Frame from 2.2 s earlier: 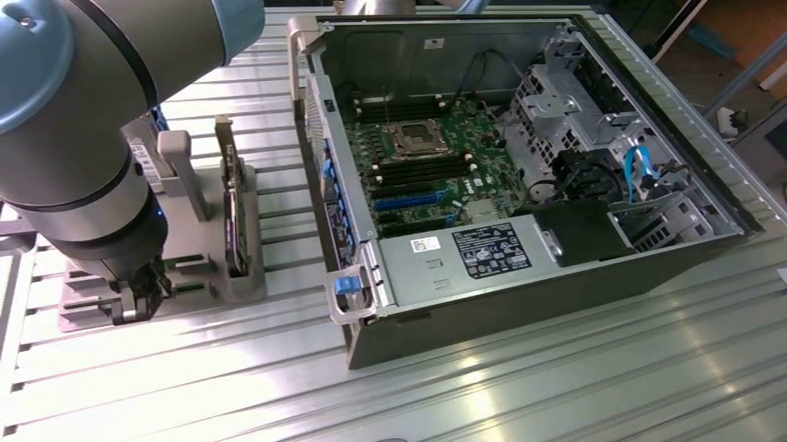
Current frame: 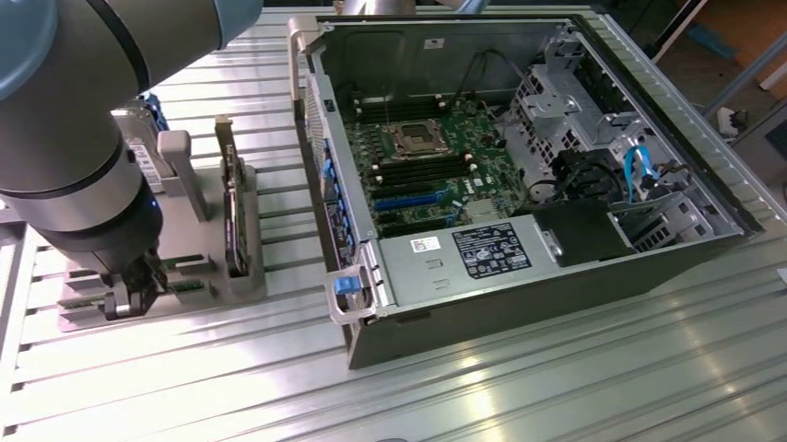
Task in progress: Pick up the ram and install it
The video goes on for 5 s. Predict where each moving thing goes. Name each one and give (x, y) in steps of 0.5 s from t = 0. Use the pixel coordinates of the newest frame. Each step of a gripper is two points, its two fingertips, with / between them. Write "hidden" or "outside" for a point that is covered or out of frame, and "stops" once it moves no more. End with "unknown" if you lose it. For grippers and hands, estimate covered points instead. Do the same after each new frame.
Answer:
green RAM stick: (130, 295) (129, 294) (129, 294) (128, 293) (127, 292) (127, 292) (127, 292) (126, 292) (124, 291) (112, 280) (100, 269)
gripper: (155, 284)/(155, 286) (154, 283)/(154, 285) (153, 282)/(153, 284) (152, 281)/(152, 283) (151, 280)/(151, 281) (151, 279)/(151, 281) (151, 279)/(150, 281) (151, 279)/(150, 281) (150, 278)/(150, 280) (137, 263)/(137, 265) (124, 247)/(124, 249)

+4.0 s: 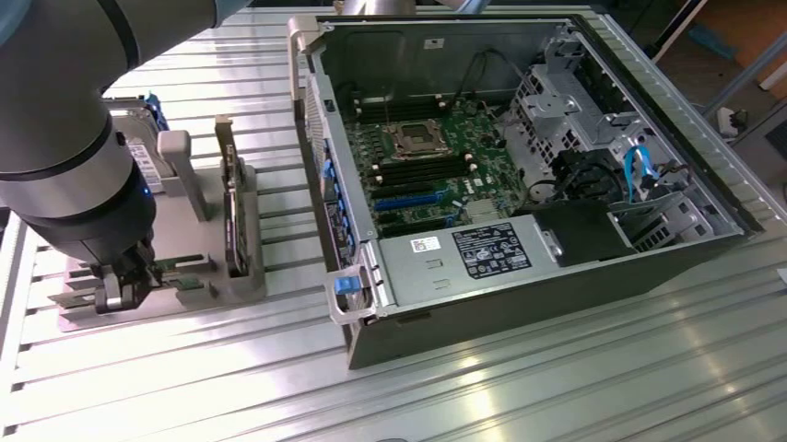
green RAM stick: (124, 291) (112, 280) (100, 269) (89, 258) (85, 254) (82, 251) (78, 248) (75, 244) (72, 240) (70, 236) (67, 233)
gripper: (150, 278)/(150, 280) (137, 263)/(137, 265) (124, 247)/(124, 249) (121, 244)/(121, 246) (118, 239)/(118, 241) (115, 236)/(115, 238) (112, 232)/(111, 234) (108, 228)/(108, 230) (105, 224)/(105, 226) (103, 221)/(102, 223) (98, 215)/(98, 217)

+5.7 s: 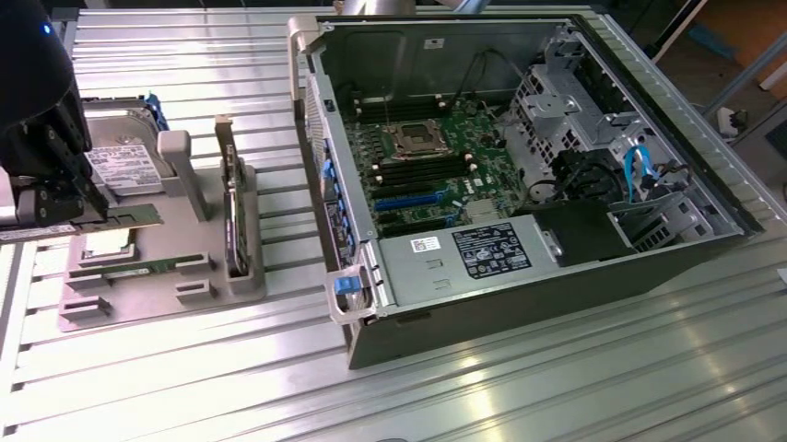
green RAM stick: (63, 227) (60, 225) (61, 223) (65, 222) (69, 221) (73, 220) (78, 220) (85, 218) (92, 217) (100, 216) (111, 214)
gripper: (93, 210)/(93, 212) (90, 206)/(90, 208) (89, 205)/(89, 207) (90, 205)/(90, 207) (94, 204)/(94, 206) (101, 204)/(101, 206) (109, 203)/(109, 205) (117, 202)/(117, 204) (128, 200)/(128, 202) (138, 199)/(138, 201) (148, 198)/(147, 200)

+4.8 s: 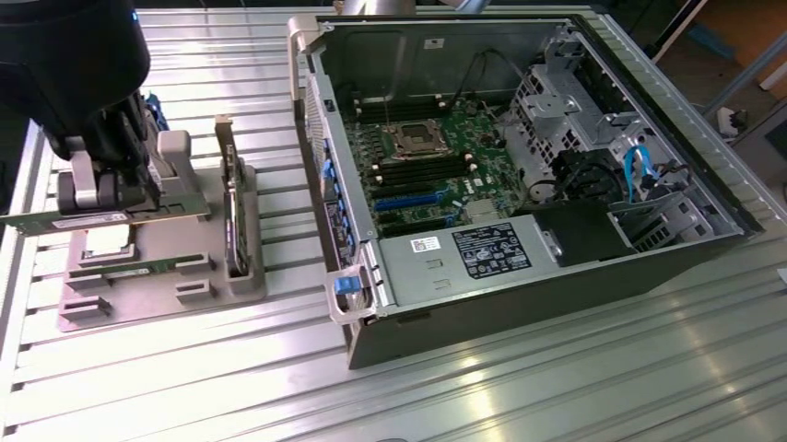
green RAM stick: (107, 215) (117, 214) (128, 212) (138, 210) (151, 209) (164, 207) (176, 205) (179, 204) stops
gripper: (144, 198)/(144, 200) (154, 197)/(154, 199) (165, 196)/(165, 198) (177, 194)/(177, 196) (187, 193)/(187, 195) (198, 192)/(198, 194) (210, 190)/(210, 192) (219, 189)/(219, 191) stops

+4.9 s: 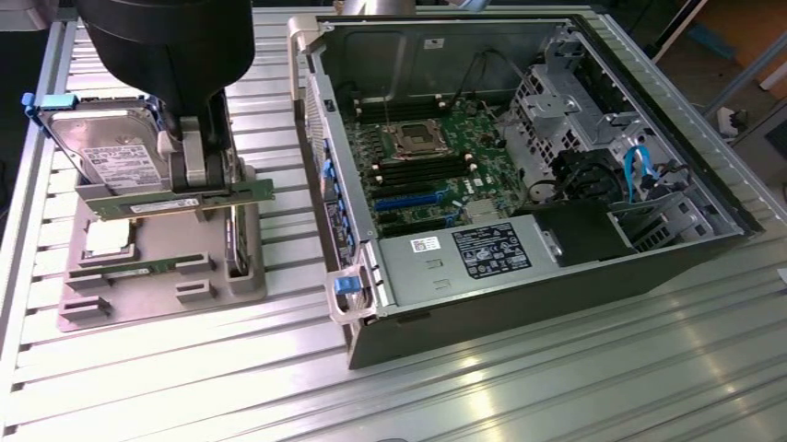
green RAM stick: (181, 200) (181, 199) (181, 197) (183, 196) (194, 195) (208, 193) (225, 191) (243, 189) (261, 186) (277, 185) (295, 182)
gripper: (218, 184)/(218, 186) (217, 181)/(217, 183) (217, 181)/(217, 182) (220, 180)/(220, 182) (229, 179)/(230, 181) (243, 177)/(243, 179) (263, 175)/(263, 177) (279, 173)/(279, 175) (295, 171)/(296, 173) (310, 169)/(311, 171) (327, 167)/(328, 169)

